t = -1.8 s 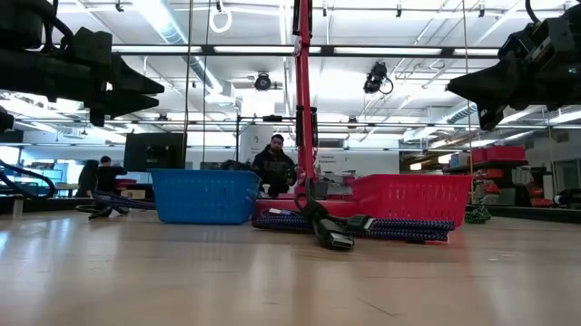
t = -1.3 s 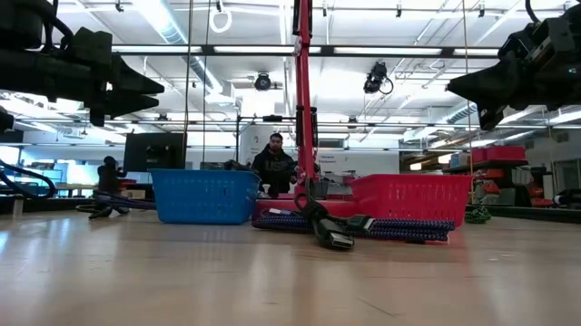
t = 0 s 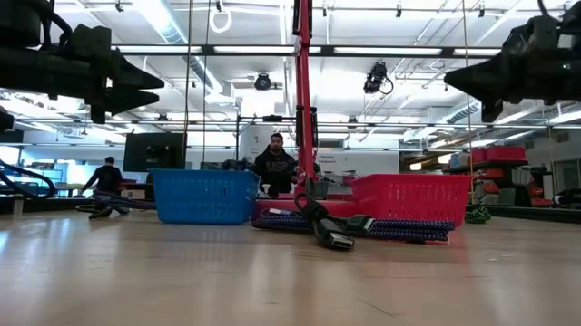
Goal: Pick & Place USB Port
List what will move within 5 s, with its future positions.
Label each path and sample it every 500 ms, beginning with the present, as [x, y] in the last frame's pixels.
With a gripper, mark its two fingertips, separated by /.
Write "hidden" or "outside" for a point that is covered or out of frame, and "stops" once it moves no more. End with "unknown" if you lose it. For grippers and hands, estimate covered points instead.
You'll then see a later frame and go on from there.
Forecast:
black looped USB cable: hidden hidden hidden hidden hidden hidden hidden [405, 176] [401, 108] [398, 73] [398, 113]
robot's left gripper: [159, 97]/[163, 84] [160, 94]/[164, 79] [159, 88]/[163, 71] [158, 93]/[163, 78] [157, 100]/[163, 87] [157, 100]/[163, 87] [157, 100]/[163, 86] [155, 102]/[162, 88] [162, 86]/[163, 68] stops
robot's right gripper: [445, 76]/[444, 79] outside [406, 58]/[408, 58] [419, 142]/[421, 141] [423, 173]/[427, 166] [440, 209]/[441, 198] [440, 221]/[440, 212] [419, 194]/[420, 193] [373, 78]/[373, 79] [398, 72]/[399, 74] [383, 131]/[385, 133]

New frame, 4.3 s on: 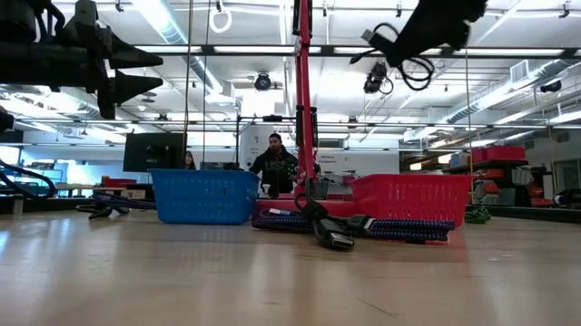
black looped USB cable: [398, 57] [398, 97] [398, 137] [402, 165] [407, 189] [409, 199] stops
robot's left gripper: [163, 82]/[163, 63] [163, 82]/[163, 63] [163, 82]/[163, 63] [163, 85]/[163, 66] [163, 85]/[163, 66] [163, 86]/[163, 68] [163, 86]/[163, 68] [162, 87]/[163, 69] [162, 93]/[164, 77] stops
robot's right gripper: [392, 57]/[393, 59] [382, 113]/[383, 114] [385, 137]/[387, 138] [383, 165]/[385, 166] [378, 163]/[390, 168] [418, 139]/[424, 138] [450, 169]/[445, 162] [473, 216]/[459, 204] [474, 216]/[460, 205] [485, 227]/[471, 216] [486, 232]/[480, 225]

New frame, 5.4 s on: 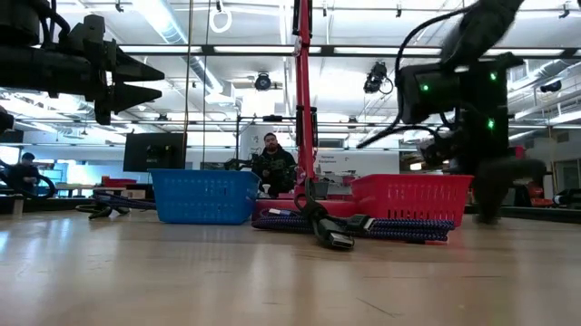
green braided cable: [486, 214] [411, 142] [339, 77] [282, 37] [249, 26] [244, 29] [240, 31] [228, 59] [204, 104] [200, 136] [209, 159]
robot's left gripper: [161, 94]/[164, 78] [163, 91]/[163, 72] [165, 62]/[153, 37] [224, 29]/[215, 9] [256, 37]/[246, 19] [263, 30]/[254, 11] [260, 24]/[259, 23] [225, 107]/[226, 106] [211, 116]/[213, 114] [218, 155]/[220, 154] [217, 174]/[225, 166]
robot's right gripper: [487, 216]/[487, 216] [398, 121]/[398, 121] [349, 11]/[349, 11] outside outside outside outside outside [354, 54]/[356, 55] [362, 81]/[364, 82] [361, 73]/[363, 74]

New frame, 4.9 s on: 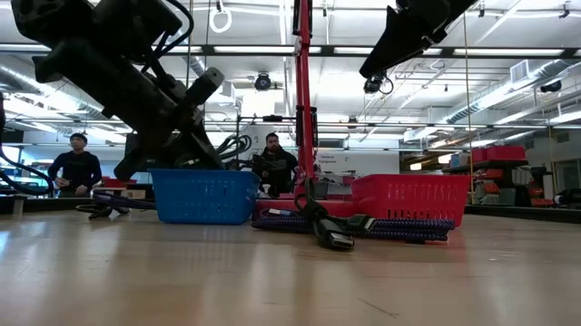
green braided cable: [210, 154] [207, 181] [204, 203] stops
purple braided cable: [126, 201] [126, 201] [126, 201] [126, 201] [126, 201] [137, 172] [151, 135] [164, 99] [173, 74] [181, 100] [194, 134]
robot's left gripper: [219, 172]/[223, 168] [216, 175]/[234, 159] [212, 133]/[223, 125] [137, 172]/[145, 170] [138, 192]/[145, 191] [140, 209]/[146, 210] [137, 205]/[138, 205] [165, 100]/[166, 100] [184, 72]/[185, 70] [191, 96]/[192, 93] [219, 140]/[220, 138]
robot's right gripper: [362, 74]/[364, 75] [361, 73]/[363, 74] [363, 75]/[365, 76] [357, 69]/[360, 70] [354, 65]/[357, 67] [355, 66]/[358, 68] [355, 67]/[358, 69] [358, 84]/[361, 84] stops

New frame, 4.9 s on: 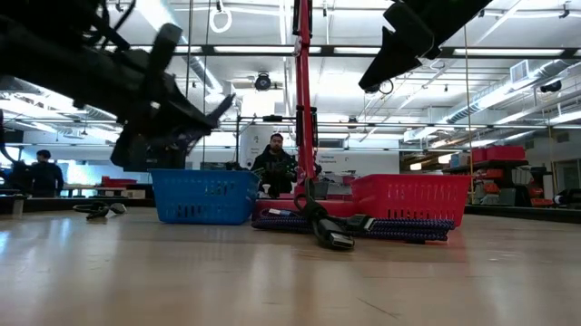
purple braided cable: [192, 129] [201, 158] [209, 187] stops
black bundled cable: [100, 210] [100, 210] [100, 210] [100, 210] [100, 210] [100, 210] [100, 210] [100, 210] [109, 196] [132, 115] [182, 18]
robot's left gripper: [214, 132]/[215, 129] [227, 155]/[230, 151] [222, 163]/[236, 144] [227, 127]/[238, 105] [134, 152]/[148, 138] [78, 176]/[98, 166] [83, 199]/[104, 192] [85, 221]/[107, 217] [82, 221]/[83, 221] [155, 104]/[156, 104] [203, 10]/[203, 9]
robot's right gripper: [361, 85]/[364, 85] [361, 86]/[365, 85] [361, 86]/[365, 86] [363, 88]/[366, 87] [363, 88]/[366, 88] [363, 88]/[366, 88] [365, 88]/[368, 87] [367, 87]/[369, 86] [368, 87]/[370, 86] [352, 78]/[356, 78] outside

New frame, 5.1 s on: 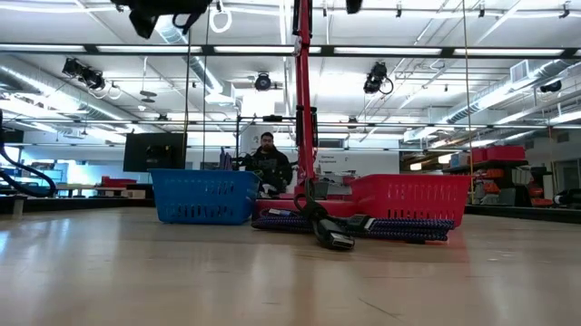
black bundled cable: [189, 5] hidden hidden hidden [288, 13] [355, 47] [404, 105] [411, 147] [417, 175] [421, 197] [421, 197]
robot's left gripper: [208, 6]/[207, 5] outside outside outside outside outside [232, 30]/[235, 25] stops
robot's right gripper: outside outside outside outside outside [338, 39]/[338, 39] [391, 98]/[391, 98] [399, 147]/[400, 147] [389, 136]/[401, 145] [357, 45]/[361, 71] [331, 97]/[335, 115]

